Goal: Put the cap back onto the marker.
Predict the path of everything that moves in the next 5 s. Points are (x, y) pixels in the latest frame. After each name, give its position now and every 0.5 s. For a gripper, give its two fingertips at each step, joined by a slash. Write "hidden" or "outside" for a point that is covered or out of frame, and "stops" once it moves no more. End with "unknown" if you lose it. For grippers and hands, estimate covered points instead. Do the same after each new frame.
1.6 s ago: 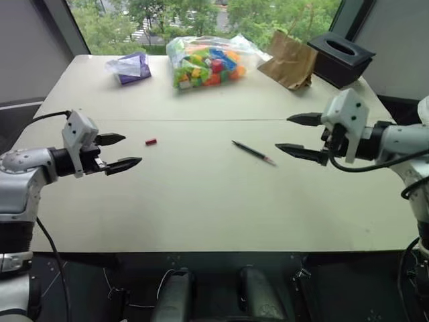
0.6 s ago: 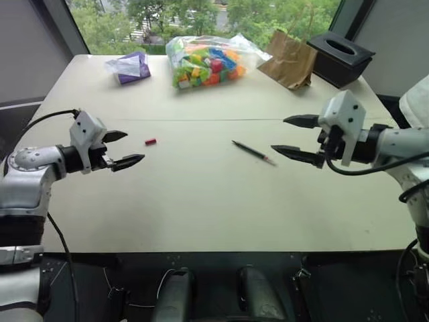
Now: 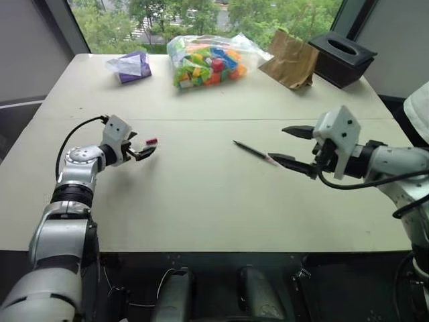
red marker cap: (151, 142) (152, 142) (153, 141) (154, 141) (160, 142) (167, 143) (170, 144) (170, 143) (171, 143) (174, 142) (176, 141)
black marker: (255, 153) (255, 153) (256, 153) (257, 154) (258, 154) (260, 154) (261, 156) (261, 156) (263, 156) (266, 156) (269, 157)
left gripper: (137, 134)/(156, 148) (140, 135)/(159, 147) (144, 137)/(162, 146) (152, 138)/(166, 145) (157, 140)/(167, 145) (164, 141)/(169, 145) (166, 142)/(171, 146) (167, 142)/(172, 145) (169, 141)/(173, 145) (172, 140)/(176, 143) (174, 140)/(178, 142)
right gripper: (282, 129)/(267, 154) (286, 129)/(270, 153) (290, 129)/(273, 152) (291, 127)/(275, 152) (292, 125)/(277, 151) (293, 125)/(278, 151) (293, 127)/(279, 153) (292, 125)/(279, 152) stops

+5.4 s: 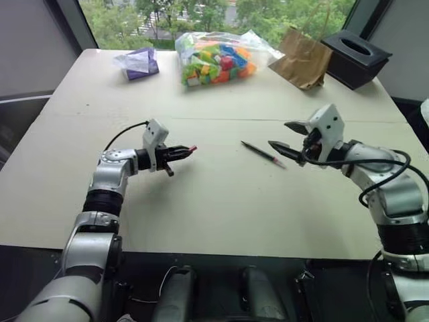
red marker cap: (191, 150) (189, 152) (186, 150) (185, 149) (190, 150) (200, 152) (204, 152) (206, 152) (208, 157) stops
black marker: (263, 154) (257, 152) (257, 152) (255, 152) (255, 154) (251, 148) (249, 154) (249, 156) (245, 158) stops
left gripper: (190, 148)/(192, 152) (188, 150)/(190, 154) (184, 148)/(187, 152) (184, 147)/(186, 152) (189, 148)/(192, 152) (200, 149)/(202, 154) (204, 149)/(205, 154) (206, 150)/(207, 155) (207, 154)/(208, 159) stops
right gripper: (284, 123)/(268, 141) (272, 134)/(257, 148) (261, 143)/(249, 155) (256, 146)/(247, 156) (250, 151)/(248, 155) (245, 145)/(244, 150) (241, 151)/(240, 156) (239, 152)/(239, 158) (237, 155)/(236, 161) stops

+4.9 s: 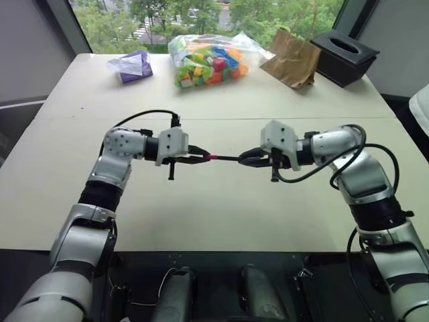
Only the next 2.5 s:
red marker cap: (210, 157) (210, 158) (212, 156) (207, 156) (238, 150) (316, 134)
black marker: (246, 160) (247, 161) (247, 159) (242, 158) (269, 157) (336, 150)
left gripper: (210, 154)/(210, 160) (210, 155)/(210, 161) (212, 153)/(212, 159) (212, 150)/(212, 159) (215, 136)/(218, 164) (221, 132)/(227, 162)
right gripper: (239, 156)/(238, 162) (239, 158)/(238, 163) (238, 156)/(237, 161) (234, 154)/(233, 160) (263, 153)/(262, 158) (333, 144)/(330, 150)

